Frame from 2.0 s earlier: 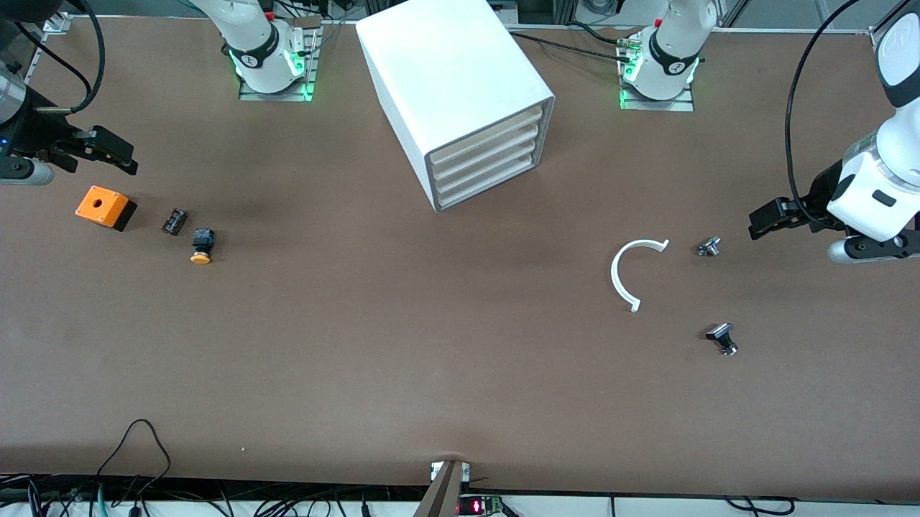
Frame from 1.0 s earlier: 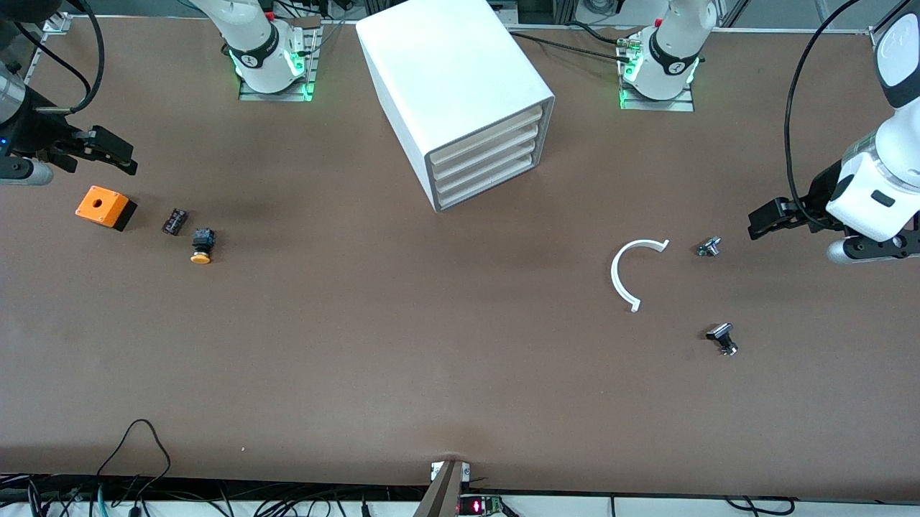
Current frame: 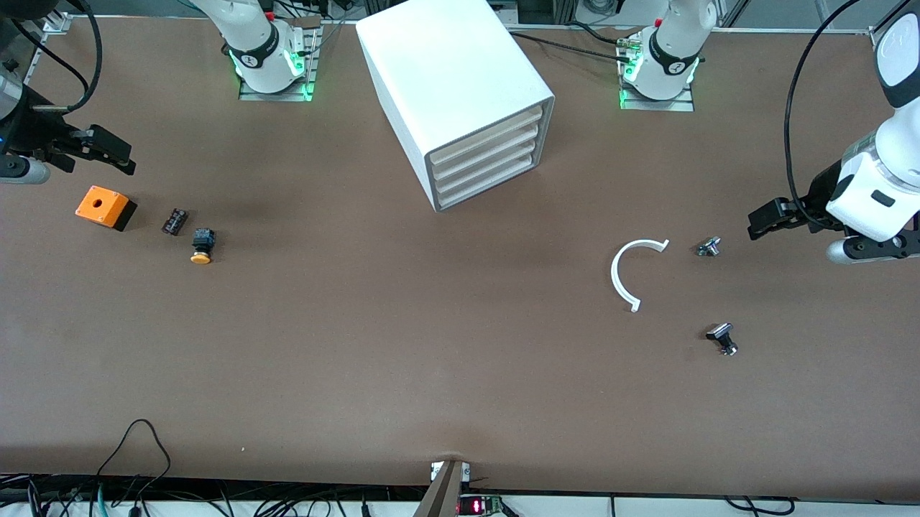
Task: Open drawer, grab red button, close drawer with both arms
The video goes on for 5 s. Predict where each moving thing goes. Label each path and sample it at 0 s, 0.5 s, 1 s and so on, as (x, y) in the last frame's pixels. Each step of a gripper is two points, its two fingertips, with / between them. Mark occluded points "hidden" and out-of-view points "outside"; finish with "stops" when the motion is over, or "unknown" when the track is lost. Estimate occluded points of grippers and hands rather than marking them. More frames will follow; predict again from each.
white drawer: (464, 109) (464, 109) (464, 109) (464, 109) (464, 109) (464, 109) (464, 109) (464, 109) (464, 109) (473, 125) (487, 149)
robot's left gripper: (752, 234)/(808, 228) (750, 234)/(806, 228) (747, 234)/(803, 229) (727, 228)/(784, 225) (694, 202)/(747, 202) (613, 203)/(650, 204) (549, 178)/(571, 180) (510, 152)/(528, 162) (495, 141)/(514, 152) (493, 140)/(502, 147) (508, 170)/(511, 173)
robot's right gripper: (74, 168)/(130, 170) (73, 168)/(129, 171) (70, 169)/(127, 172) (71, 171)/(127, 174) (70, 177)/(127, 180) (59, 186)/(117, 190) (74, 198)/(130, 202) (102, 217)/(154, 219) (98, 220)/(151, 223) (102, 220)/(155, 222) (111, 222)/(165, 223)

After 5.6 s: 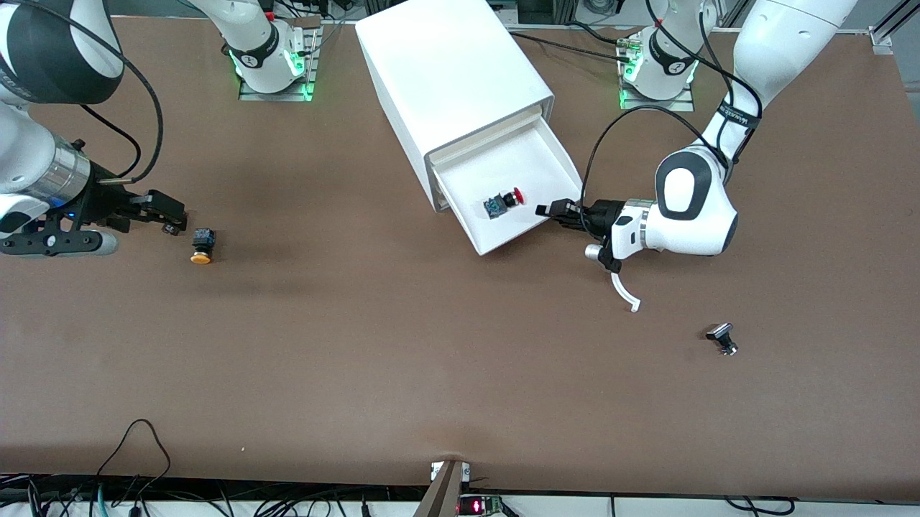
robot's left gripper: (537, 211)/(540, 213) (546, 230)/(557, 237) (600, 270)/(622, 283) (708, 248)/(746, 270) (792, 209)/(849, 221) (776, 212)/(834, 218) (759, 211)/(815, 210) stops
robot's right gripper: (129, 227)/(182, 226) (211, 240)/(265, 226) (281, 241)/(329, 212) (395, 205)/(422, 161) (444, 222)/(447, 175) (475, 223)/(466, 181) (489, 230)/(479, 190) (495, 228)/(484, 189) (496, 227)/(485, 190) (500, 234)/(489, 197) (505, 231)/(494, 197)

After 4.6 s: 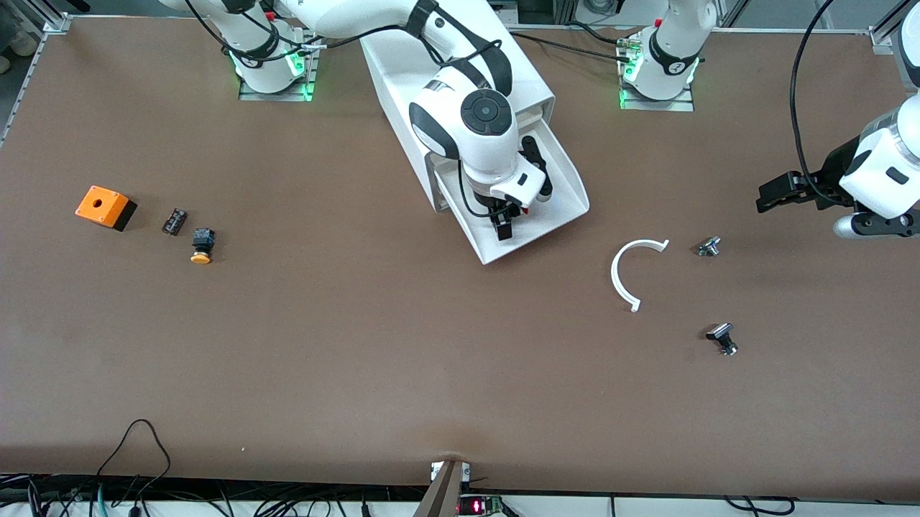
red push button: (507, 213) (509, 212) (510, 211) (507, 203) (502, 190) (461, 204) (408, 237) (370, 262) (339, 281) (306, 274) (277, 261)
robot's right gripper: (501, 234)/(490, 197) (505, 231)/(494, 199) (504, 227)/(497, 207) (504, 220)/(498, 204) (498, 201)/(493, 184) (455, 213)/(454, 194) (390, 248)/(394, 228) (338, 277)/(346, 256) (325, 281)/(341, 264) (265, 284)/(283, 275) (270, 256)/(287, 254)

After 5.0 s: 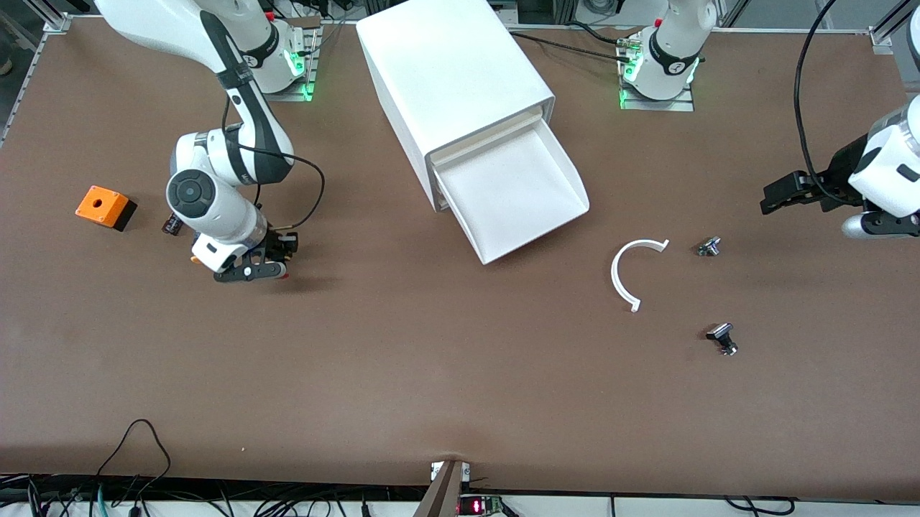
white drawer: (509, 188) (509, 188) (509, 188) (509, 188) (509, 188) (502, 177) (491, 158) (473, 127) (467, 114) stops
red push button: (277, 261) (246, 249) (242, 246) (249, 246) stops
robot's left gripper: (764, 209)/(820, 207) (757, 216)/(811, 215) (690, 233)/(739, 235) (626, 250)/(670, 242) (565, 250)/(602, 235) (534, 236)/(570, 220) (516, 212)/(551, 197) (495, 181)/(530, 168) (492, 167)/(528, 155) (526, 198)/(562, 188) (619, 241)/(661, 238)
robot's right gripper: (269, 257)/(287, 255) (242, 232)/(259, 232) (235, 239)/(252, 239) (237, 243)/(260, 243) (220, 254)/(260, 252) (188, 260)/(235, 258) (140, 258)/(194, 256) (99, 242)/(155, 242) (67, 221)/(123, 225) (59, 213)/(116, 218) (50, 203)/(108, 208)

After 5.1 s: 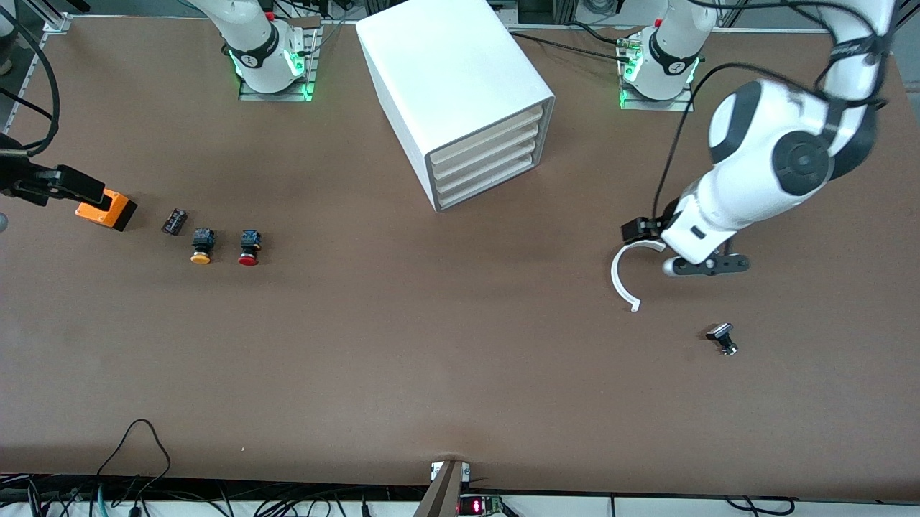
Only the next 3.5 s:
robot's left gripper: (628, 239)/(672, 237) (699, 230)/(752, 229) (739, 234)/(794, 236) (749, 227)/(806, 234) (759, 225)/(816, 233) stops
robot's right gripper: (49, 200)/(107, 205) (50, 188)/(107, 193) (43, 186)/(100, 189) (40, 186)/(97, 190) (44, 187)/(100, 191) (51, 190)/(107, 194) (52, 198)/(108, 201) (51, 200)/(107, 204)

